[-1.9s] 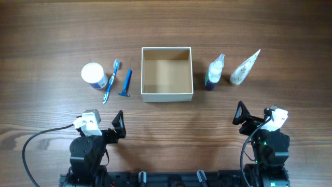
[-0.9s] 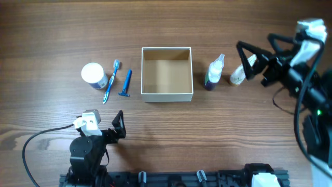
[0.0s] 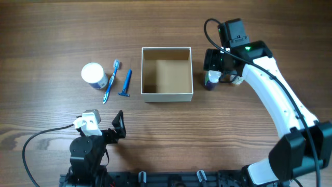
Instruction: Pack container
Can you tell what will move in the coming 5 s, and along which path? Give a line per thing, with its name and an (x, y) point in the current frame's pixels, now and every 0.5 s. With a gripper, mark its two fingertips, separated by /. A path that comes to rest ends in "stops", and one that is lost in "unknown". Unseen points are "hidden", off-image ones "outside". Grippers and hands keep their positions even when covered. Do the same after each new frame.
clear pump bottle with dark liquid: (214, 73) (214, 73) (214, 73) (212, 69) (199, 47) (183, 64) stops
white patterned tube: (244, 69) (244, 69) (244, 69) (244, 69) hidden (244, 69) (244, 69) (244, 69) (244, 69) (242, 64) (218, 66)
robot's right gripper: (208, 65)/(230, 68) (209, 68)/(226, 70) (211, 70)/(222, 72) (213, 71)/(220, 72) (204, 47)/(214, 46) (174, 61)/(183, 59) (179, 55)/(192, 54) (183, 47)/(212, 45) (246, 51)/(267, 59) (249, 57)/(249, 57) (231, 61)/(231, 61)

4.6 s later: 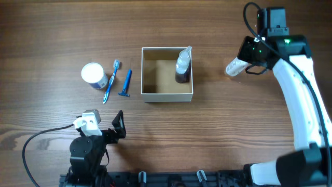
white patterned tube: (242, 62) (213, 68) (195, 73) (183, 77) stops
robot's left gripper: (96, 114)/(121, 112) (96, 114)/(121, 112) (96, 114)/(121, 112) (96, 114)/(121, 112) (96, 114)/(121, 112) (96, 114)/(120, 112) (92, 108)/(116, 106) (80, 69)/(108, 62) (76, 73)/(100, 63) (84, 78)/(107, 69) (86, 77)/(104, 70)
robot's right gripper: (248, 55)/(249, 56) (221, 64)/(222, 64) (187, 57)/(188, 57) (186, 66)/(187, 66) (182, 60)/(210, 56) (260, 45)/(287, 61) (257, 45)/(284, 61) stops

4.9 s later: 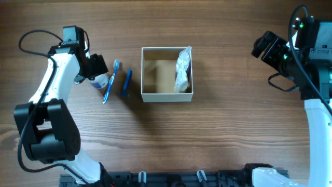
white round jar with blue label: (96, 75) (96, 76) (123, 61) (151, 51) (165, 63) stops
blue and white toothbrush: (111, 82) (111, 82) (111, 82) (111, 82) hidden hidden (111, 82) (111, 83) (112, 77) (127, 73) (144, 73)
robot's left gripper: (87, 77)/(104, 70) (86, 79)/(107, 72) (85, 66)/(105, 60) (140, 51)/(162, 55) (154, 59)/(174, 63) (125, 53)/(153, 55) (100, 79)/(119, 78) (108, 79)/(117, 79) (110, 77)/(111, 77) (153, 55)/(153, 55) (143, 63)/(159, 64)

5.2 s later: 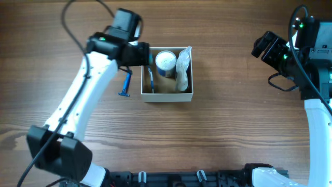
blue razor: (126, 84) (126, 84) (125, 80) (135, 67) (160, 79) (163, 79) stops
robot's left gripper: (125, 57)/(144, 57) (119, 81)/(130, 81) (125, 86)/(125, 86) (141, 60)/(142, 60) (137, 65)/(158, 67) (77, 98)/(114, 101) (75, 97)/(108, 95) (80, 118)/(107, 112) (86, 124)/(112, 119) stops

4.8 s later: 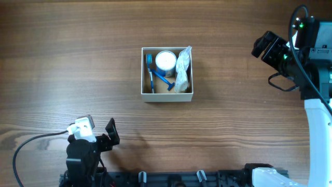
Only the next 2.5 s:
robot's right gripper: (257, 45)/(283, 62) (235, 86)/(264, 83) (226, 113)/(252, 107) stops

